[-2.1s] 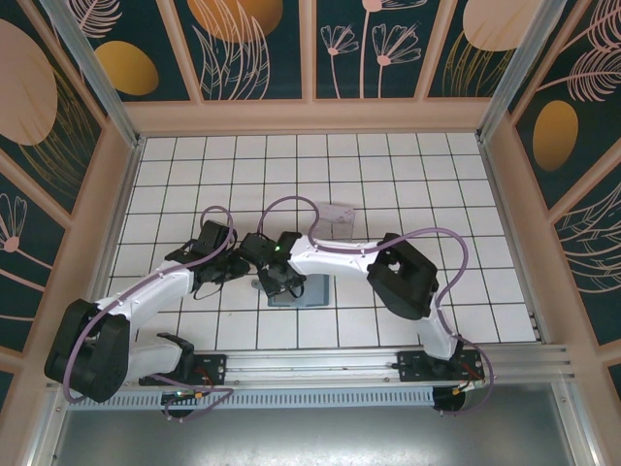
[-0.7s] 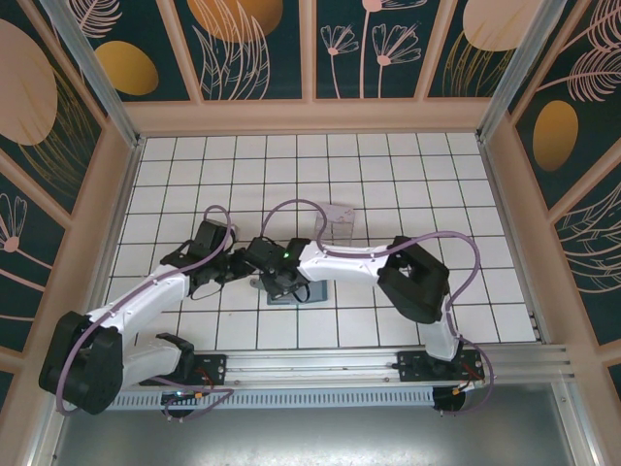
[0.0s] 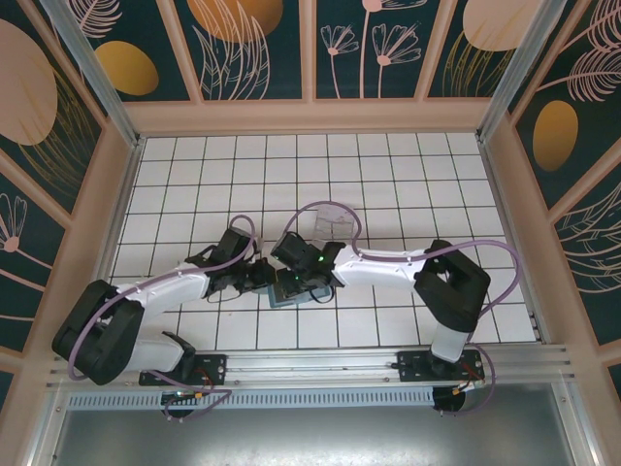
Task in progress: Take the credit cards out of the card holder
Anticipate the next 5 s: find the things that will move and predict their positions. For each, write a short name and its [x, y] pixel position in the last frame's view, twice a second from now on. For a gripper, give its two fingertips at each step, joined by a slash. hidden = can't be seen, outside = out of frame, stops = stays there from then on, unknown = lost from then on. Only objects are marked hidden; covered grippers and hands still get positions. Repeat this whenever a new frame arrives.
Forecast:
robot's left gripper: [273, 279]/[275, 278] [278, 284]/[281, 284] [283, 282]/[285, 282] [292, 279]/[295, 278] [305, 282]/[307, 282] [312, 281]/[315, 281] [311, 274]/[313, 273] [297, 268]/[299, 268] [288, 280]/[290, 279] [266, 278]/[270, 276] [247, 274]/[251, 272]
robot's right gripper: [287, 284]/[290, 283] [285, 285]/[291, 284] [288, 275]/[299, 272] [309, 264]/[321, 262] [312, 263]/[325, 262] [316, 262]/[328, 261] [316, 260]/[328, 259] [304, 263]/[315, 262] [297, 276]/[308, 274] [291, 278]/[300, 276] [278, 290]/[290, 285]

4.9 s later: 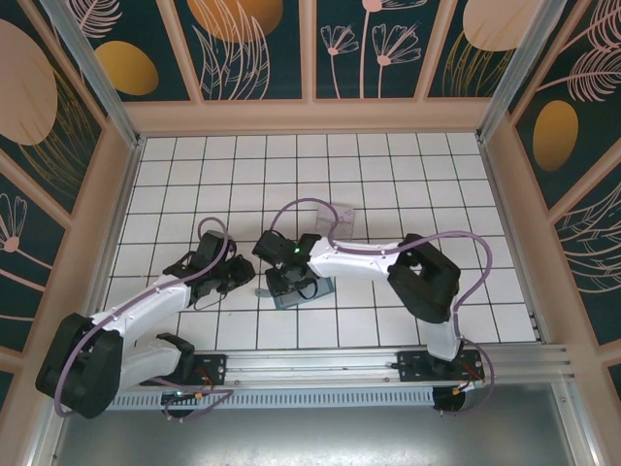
robot's left gripper: [248, 274]/[252, 272] [247, 273]/[251, 271] [249, 273]/[252, 271] [254, 275]/[257, 274] [272, 283]/[274, 282] [285, 282]/[287, 281] [294, 277]/[297, 276] [306, 282]/[308, 282] [309, 283]/[311, 283] [306, 269]/[308, 269] [298, 276]/[300, 276]
robot's right gripper: [278, 288]/[289, 284] [280, 291]/[293, 286] [286, 289]/[288, 288] [279, 282]/[280, 282] [289, 280]/[290, 280] [290, 279]/[292, 279] [302, 266]/[313, 268] [319, 262]/[330, 264] [321, 263]/[333, 265] [316, 265]/[327, 268] [306, 274]/[314, 276]

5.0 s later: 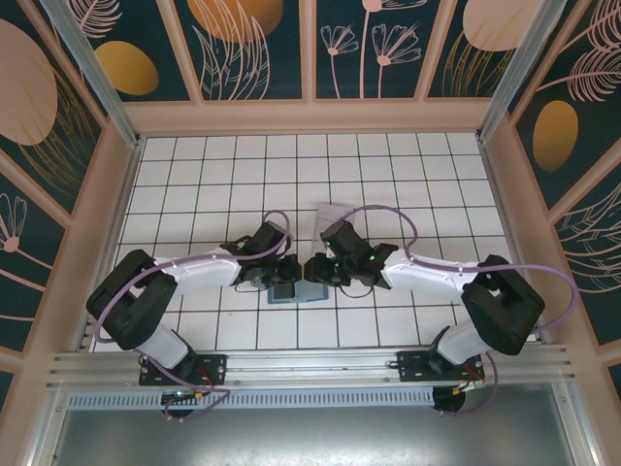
black credit card: [284, 283] [284, 283] [284, 283] [284, 283] [284, 283] [284, 283] [284, 283] [288, 283] [292, 282] [297, 280] [302, 273]
robot's left gripper: [298, 276]/[300, 276] [293, 276]/[295, 275] [274, 277]/[276, 277] [270, 283]/[273, 283] stops
robot's right gripper: [306, 274]/[314, 276] [304, 278]/[309, 280] [300, 281]/[305, 283] [292, 280]/[297, 281] [292, 281]/[296, 282] [294, 281]/[297, 281] [294, 282]/[295, 282] [297, 281]/[298, 281] [302, 280]/[302, 280] [305, 276]/[305, 276] [309, 270]/[309, 271]

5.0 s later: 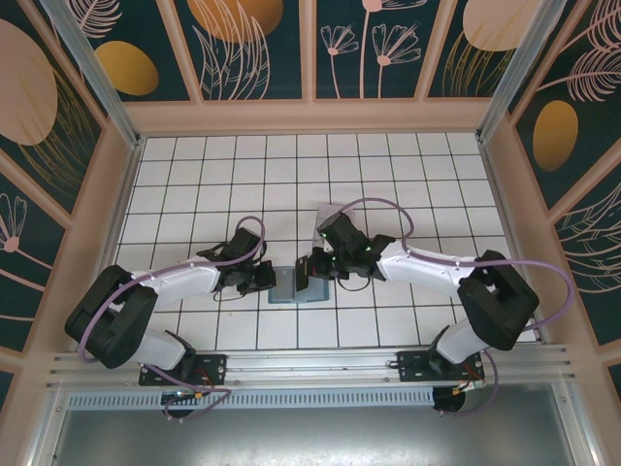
black credit card: [302, 273] [315, 258] [325, 247] [331, 242] [334, 240] [333, 241] [333, 242] [333, 242] [333, 242] [333, 242] hidden
robot's left gripper: [271, 283]/[273, 282] [271, 283]/[273, 282] [271, 276]/[274, 276] [273, 278]/[276, 277] [274, 277]/[276, 277] [274, 277]/[276, 277] [274, 277]/[276, 277] [274, 277]/[277, 276] [273, 275]/[276, 275] [266, 275]/[268, 274] [243, 277]/[246, 276]
robot's right gripper: [309, 270]/[309, 270] [320, 252]/[320, 252] [331, 241]/[332, 241] [337, 236]/[337, 236] [337, 225]/[337, 225] [339, 236]/[339, 236] [335, 240]/[335, 239] [337, 228]/[338, 222] [325, 215]/[329, 209] [296, 236]/[300, 235] [279, 271]/[287, 270]

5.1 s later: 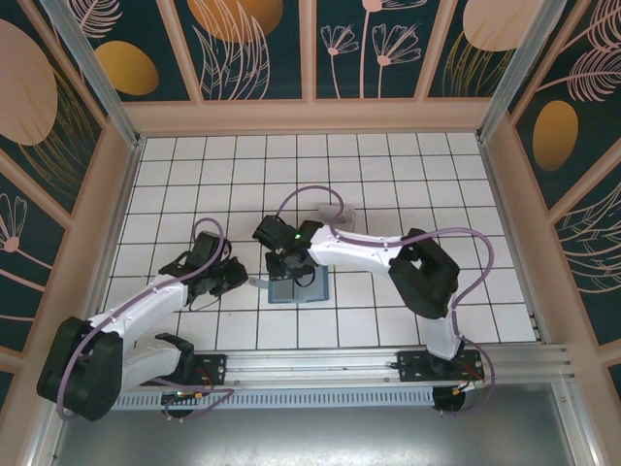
blue card holder: [298, 283] [298, 283] [298, 283] [295, 282] [290, 281] [288, 281] [287, 284] [285, 285] [284, 285] [295, 283] [298, 282]
dark credit card with chip: [282, 283] [282, 283] [282, 283] [280, 283] [276, 284] [274, 287] [272, 289] [270, 291] [271, 290] [281, 286] [283, 284]
robot's left gripper: [241, 277]/[244, 275] [240, 277]/[243, 275] [240, 276]/[243, 274] [243, 273]/[246, 271] [246, 269]/[249, 268] [251, 264]/[253, 263] [257, 273]/[258, 273] [267, 288]/[267, 288] [278, 283]/[280, 282] [299, 280]/[301, 280] [298, 276]/[299, 276]
robot's right gripper: [278, 273]/[286, 272] [275, 279]/[289, 277] [278, 280]/[288, 278] [280, 278]/[283, 278] [275, 278]/[277, 278] [276, 278]/[278, 278] [276, 279]/[276, 279] [272, 277]/[278, 277] [287, 270]/[297, 270] [311, 263]/[320, 264] [309, 273]/[314, 274]

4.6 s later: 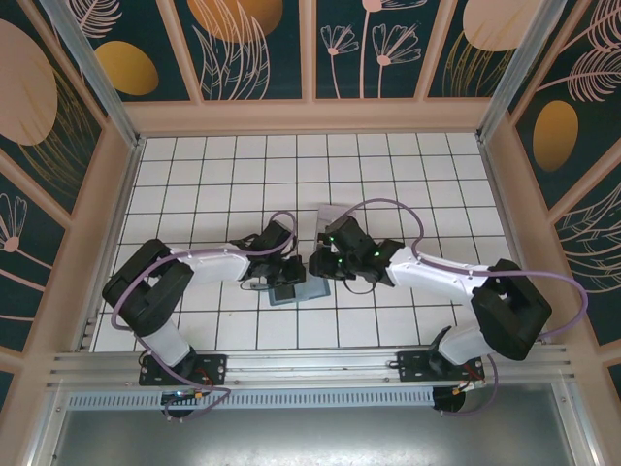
robot's left gripper: [302, 280]/[304, 279] [296, 273]/[297, 273] [289, 273]/[291, 273] [288, 278]/[290, 277] [275, 284]/[277, 283] stops
robot's right gripper: [312, 266]/[321, 268] [309, 275]/[313, 275] [306, 275]/[310, 276] [299, 276]/[304, 277] [293, 278]/[298, 279] [284, 276]/[290, 277] [289, 278]/[295, 279] [290, 279]/[294, 280] [292, 279]/[293, 279] stops

